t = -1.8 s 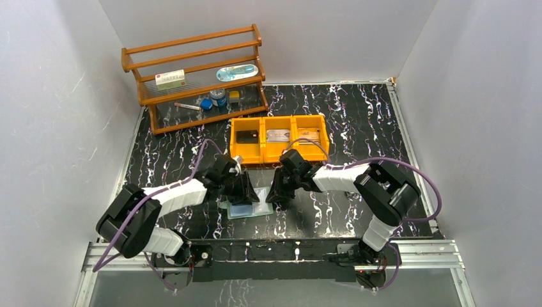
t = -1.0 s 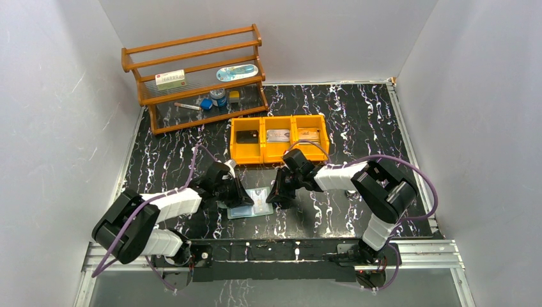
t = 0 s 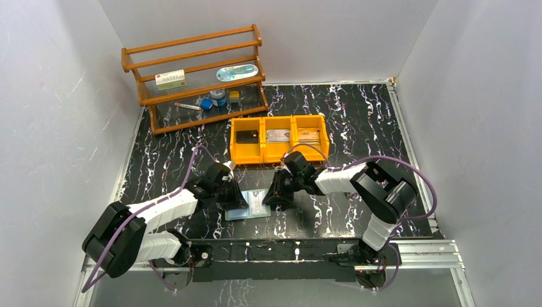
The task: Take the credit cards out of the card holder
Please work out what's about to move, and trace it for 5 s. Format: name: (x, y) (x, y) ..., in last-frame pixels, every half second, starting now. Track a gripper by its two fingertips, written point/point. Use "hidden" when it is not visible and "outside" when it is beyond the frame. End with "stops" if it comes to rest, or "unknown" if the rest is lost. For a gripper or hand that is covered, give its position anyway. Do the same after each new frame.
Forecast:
robot's right gripper: (263, 202)/(266, 203) (266, 202)/(266, 202) (267, 202)/(267, 202) (266, 203)/(266, 203) (262, 202)/(265, 203) (263, 199)/(263, 199) (265, 196)/(265, 196) (261, 190)/(261, 190) (260, 192)/(263, 192) (268, 191)/(268, 191) (271, 195)/(271, 195)

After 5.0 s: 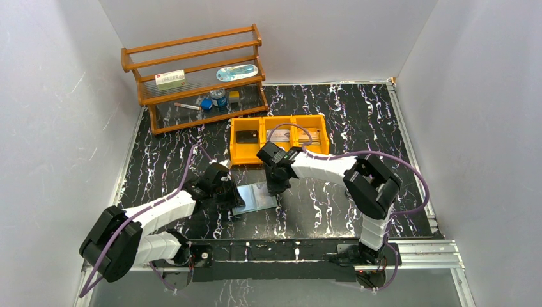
robot's left gripper: (244, 204)/(245, 204) (246, 199)/(249, 198) (249, 200)/(256, 198) (252, 199)/(258, 196) (253, 199)/(254, 199) (249, 203)/(249, 203) (247, 202)/(251, 201) (251, 200)/(258, 197) stops

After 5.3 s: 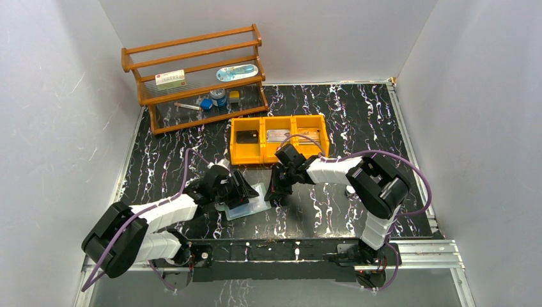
robot's left gripper: (246, 200)/(256, 194) (247, 200)/(257, 194) (250, 200)/(253, 198) (250, 200)/(250, 199) (246, 203)/(246, 202) (244, 203)/(244, 203) (243, 203)/(250, 200) (229, 205)/(243, 200) (231, 205)/(242, 200) stops
robot's right gripper: (266, 199)/(266, 199) (265, 199)/(265, 199) (265, 200)/(265, 200) (265, 199)/(265, 199) (262, 202)/(262, 202) (264, 203)/(264, 203) (264, 201)/(264, 201) (258, 202)/(262, 203) (258, 199)/(263, 200) (253, 202)/(259, 203) (249, 203)/(250, 203)

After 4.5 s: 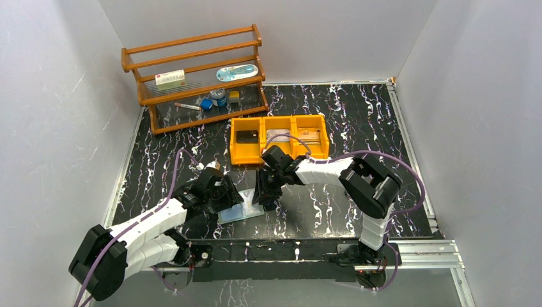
robot's left gripper: (231, 205)/(242, 200) (233, 205)/(243, 200) (233, 205)/(243, 200) (233, 205)/(243, 201) (233, 205)/(243, 201) (234, 205)/(243, 201) (234, 205)/(243, 201) (234, 205)/(243, 201) (232, 205)/(243, 201) (238, 200)/(248, 197) (243, 204)/(251, 202)

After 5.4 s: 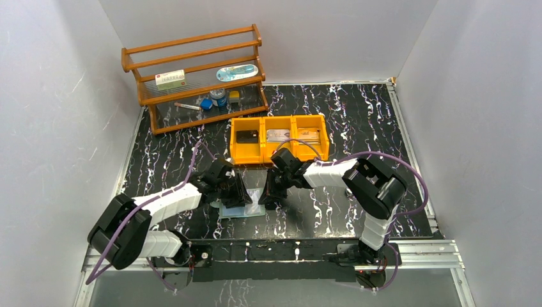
pale green card holder: (242, 204) (247, 201) (248, 201) (249, 206) (248, 208) (252, 205) (252, 200) (250, 199) (254, 200) (265, 203) (266, 203)
robot's left gripper: (244, 204)/(251, 202) (251, 202)/(257, 199) (252, 202)/(253, 201) (253, 207)/(254, 207) (257, 201)/(257, 200) (236, 195)/(244, 192) (231, 200)/(246, 196) (230, 197)/(248, 194) (241, 203)/(256, 201) (262, 219)/(275, 219) (236, 191)/(257, 189)
robot's right gripper: (260, 202)/(260, 202) (265, 201)/(265, 201) (266, 202)/(266, 202) (264, 200)/(265, 201) (263, 201)/(263, 201) (265, 191)/(265, 191) (268, 188)/(280, 184) (268, 199)/(279, 203) (262, 191)/(273, 195) (260, 186)/(272, 188) (266, 195)/(275, 197)

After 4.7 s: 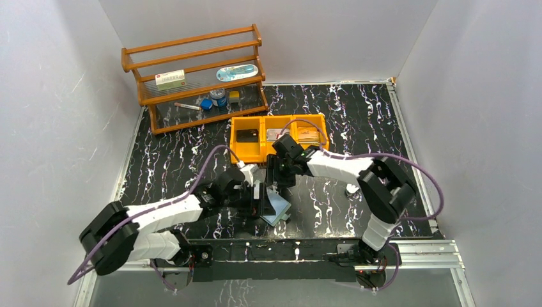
pale green card holder: (268, 204) (265, 203) (265, 203) (267, 203) (276, 198) stops
robot's left gripper: (260, 211)/(275, 212) (233, 188)/(253, 186) (242, 190)/(260, 188) (246, 194)/(260, 192) (251, 204)/(262, 203) (258, 197)/(266, 195) (259, 201)/(264, 200) stops
robot's right gripper: (265, 185)/(278, 186) (262, 203)/(270, 205) (249, 213)/(256, 213) (262, 217)/(269, 216) (274, 198)/(281, 198) (272, 196)/(277, 197) (272, 198)/(275, 199) (273, 200)/(275, 201) (273, 202)/(273, 202) (277, 196)/(277, 196) (277, 196)/(279, 197)

